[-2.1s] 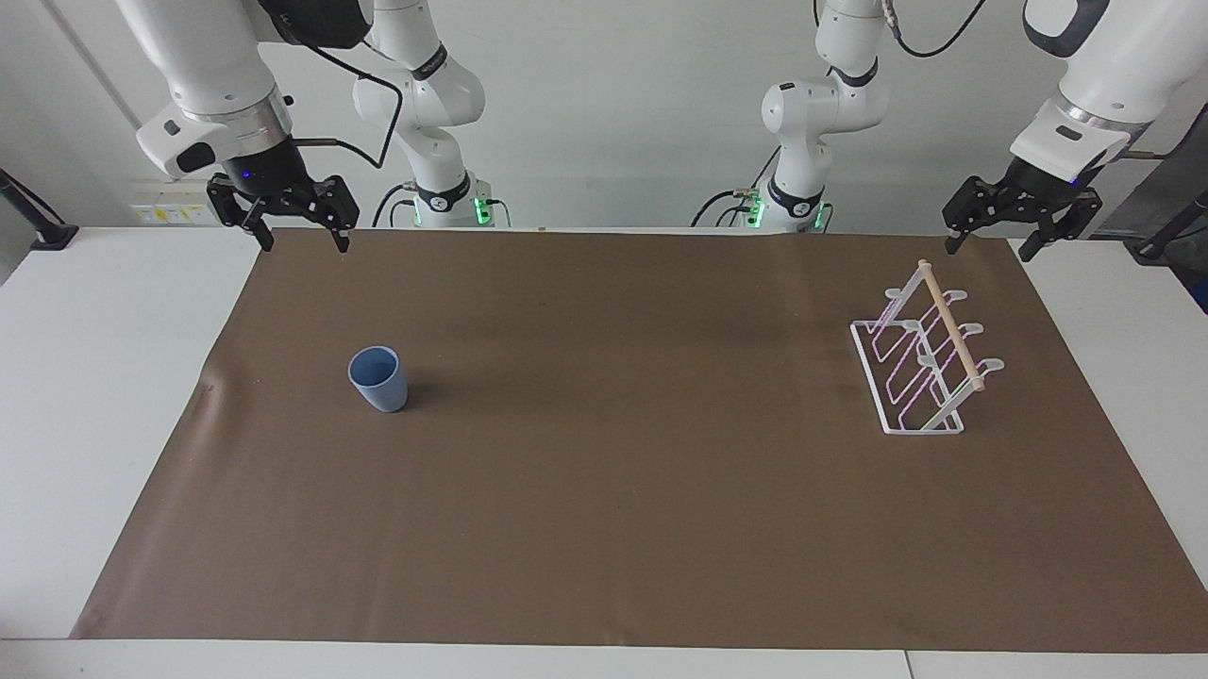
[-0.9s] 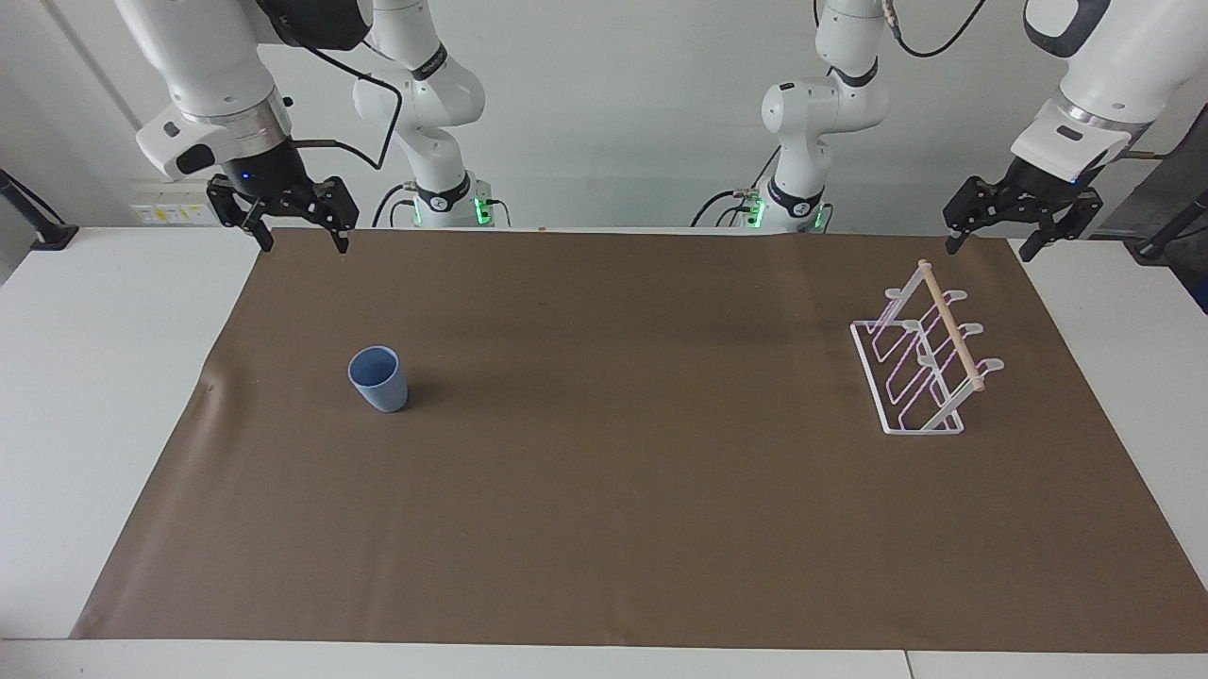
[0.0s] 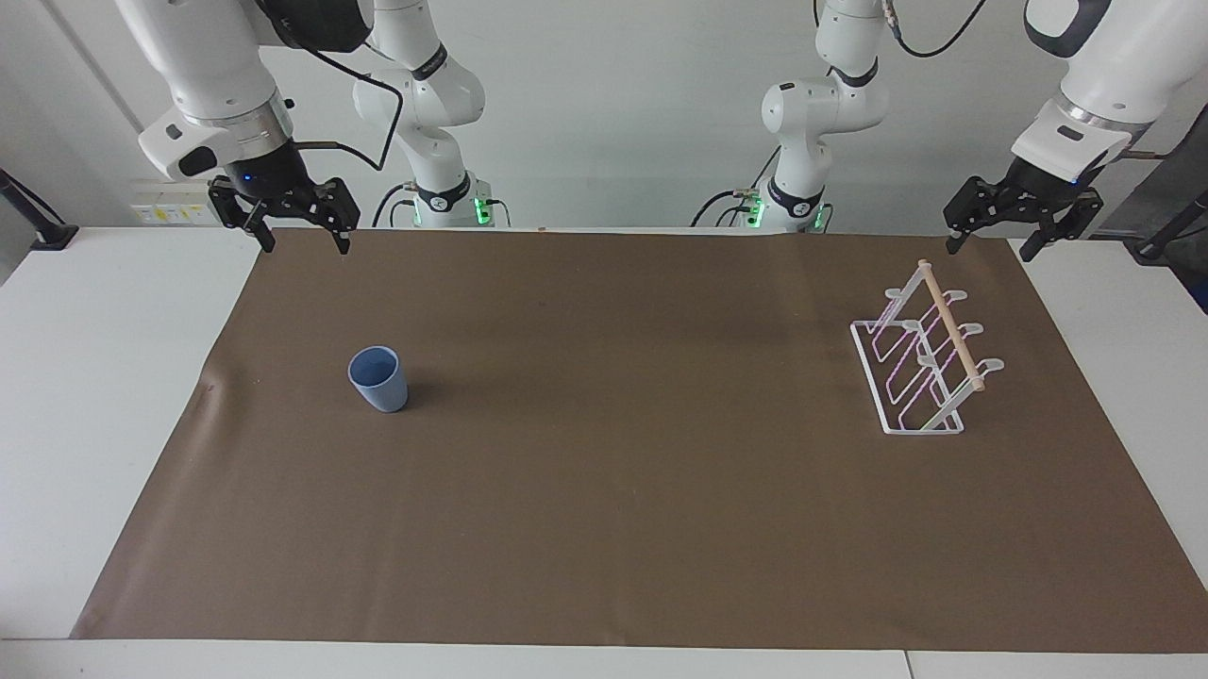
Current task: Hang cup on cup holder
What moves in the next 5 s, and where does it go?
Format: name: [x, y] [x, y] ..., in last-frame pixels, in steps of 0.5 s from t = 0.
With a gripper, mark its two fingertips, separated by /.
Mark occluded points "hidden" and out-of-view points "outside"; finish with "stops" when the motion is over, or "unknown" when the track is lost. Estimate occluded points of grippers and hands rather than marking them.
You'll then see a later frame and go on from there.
robot's right gripper: [273, 247]/[342, 248] [274, 247]/[343, 248] [276, 246]/[345, 248] [275, 254]/[344, 256] [275, 257]/[343, 259] [257, 284]/[323, 282] [265, 324]/[329, 319] [290, 374]/[349, 368] [311, 382]/[369, 375] [329, 387]/[366, 382] [351, 385]/[354, 385]

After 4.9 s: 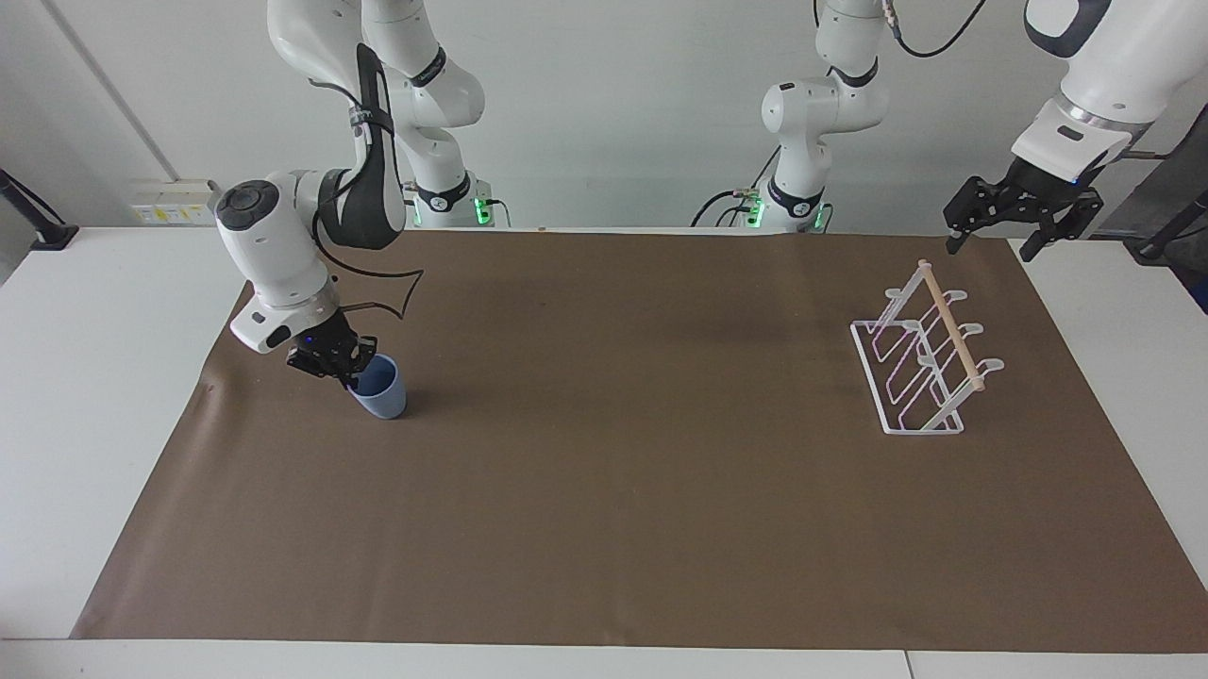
blue cup: [377, 387] [378, 379] [412, 353] [473, 327] [550, 275] [603, 237] [645, 222] [672, 219] stops
robot's left gripper: [957, 246]/[1027, 252] [957, 246]/[1027, 252] [957, 246]/[1027, 252] [957, 246]/[1027, 252] [958, 246]/[1028, 252] [952, 244]/[1022, 252] [888, 234]/[952, 269] [774, 209]/[817, 258] [740, 197]/[765, 245] [681, 190]/[705, 235] [666, 199]/[688, 243]
robot's right gripper: [350, 386]/[353, 385] [350, 377]/[353, 377] [379, 351]/[382, 350] [437, 336]/[439, 334] [525, 288]/[526, 286] [563, 255]/[564, 253] [615, 235]/[615, 233] [641, 238]/[641, 236] stops

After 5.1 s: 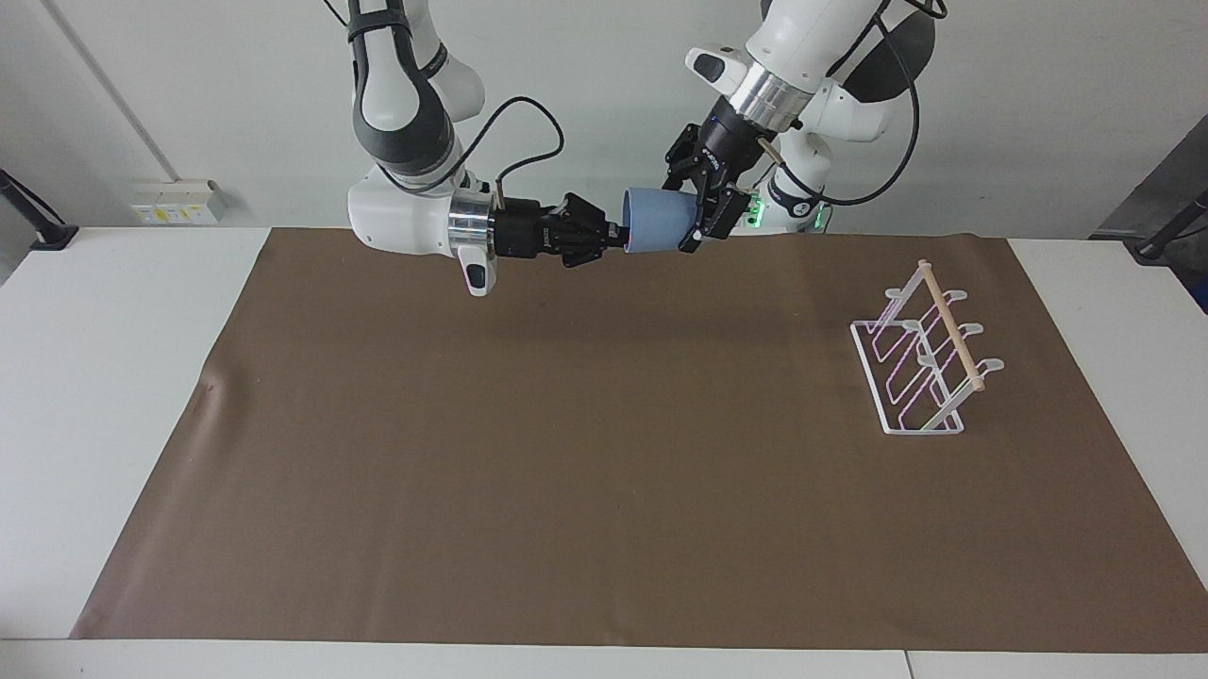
blue cup: [670, 219] [668, 219] [664, 219] [664, 219] [666, 220] [687, 230] [762, 256] [844, 276] [899, 300] [926, 323] [936, 339]
robot's left gripper: [664, 201]/[686, 246] [658, 208]/[679, 246] [654, 207]/[676, 245] [654, 206]/[676, 244] [655, 206]/[678, 245] [666, 210]/[690, 249] [758, 243]/[791, 279] [844, 258]/[882, 287] [903, 285]/[938, 314] [932, 306]/[962, 337] [948, 322]/[975, 353]
robot's right gripper: [638, 239]/[638, 237] [637, 238]/[637, 236] [634, 238]/[634, 236] [633, 241]/[634, 232] [617, 257]/[622, 234] [522, 312]/[552, 285] [437, 329]/[488, 315] [349, 314]/[411, 306] [294, 255]/[363, 253] stops

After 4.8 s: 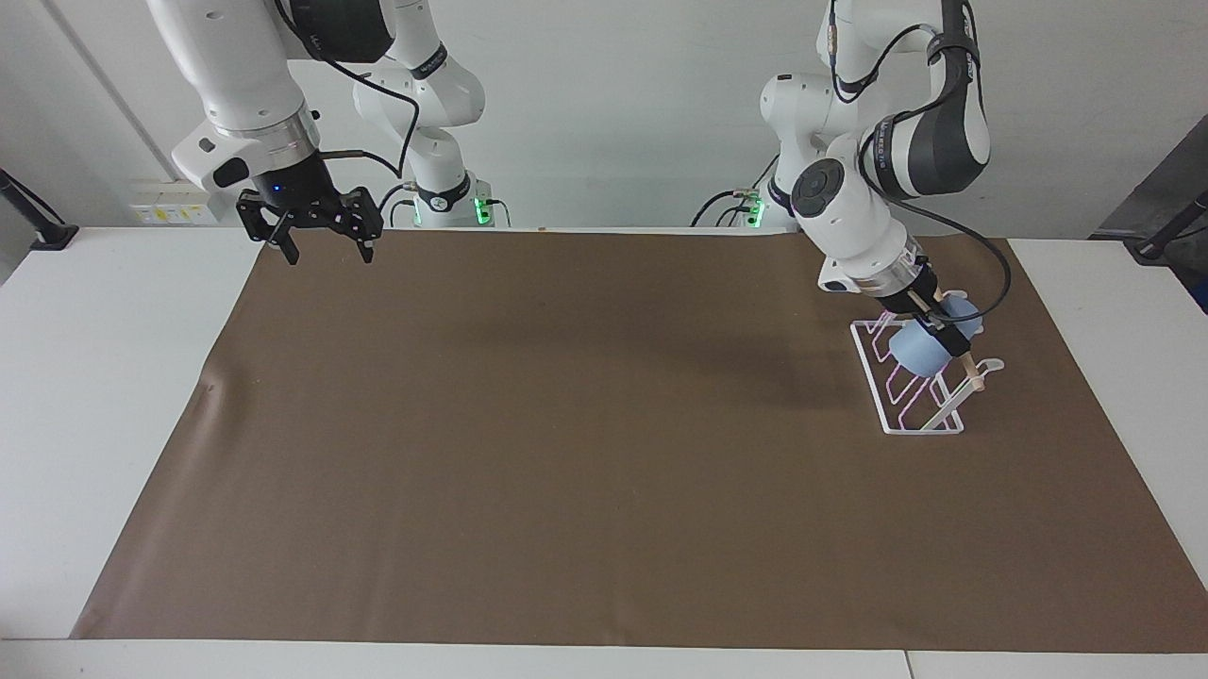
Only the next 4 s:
blue cup: [934, 336] [939, 346] [911, 377] stops
robot's left gripper: [940, 318]/[968, 349] [947, 327]/[972, 359] [942, 323]/[971, 360] [939, 309]/[976, 345] [903, 292]/[960, 319] [905, 287]/[972, 299] [946, 260]/[1016, 257] [969, 246]/[1038, 242] [963, 245]/[1030, 241]

